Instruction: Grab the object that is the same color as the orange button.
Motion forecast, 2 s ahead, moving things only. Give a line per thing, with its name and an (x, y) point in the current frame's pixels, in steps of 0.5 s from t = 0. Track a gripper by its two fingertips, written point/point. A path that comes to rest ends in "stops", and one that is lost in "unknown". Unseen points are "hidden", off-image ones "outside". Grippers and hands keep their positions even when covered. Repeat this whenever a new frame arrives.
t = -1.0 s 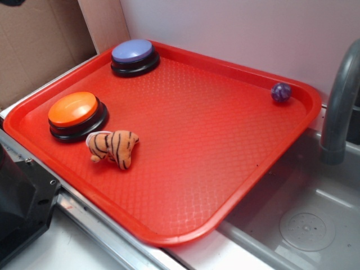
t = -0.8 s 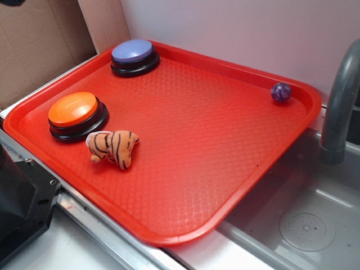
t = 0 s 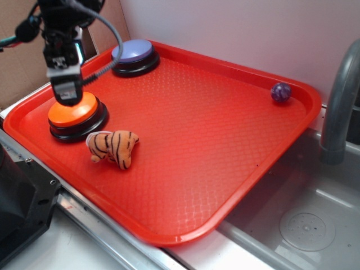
orange striped plush tiger: (112, 148) (112, 148) (112, 148) (109, 144) (106, 139)
robot's right gripper: (83, 69)/(84, 95) (87, 104)/(75, 135) (87, 104)/(76, 135) (114, 132)/(107, 165) (119, 153)/(114, 178)

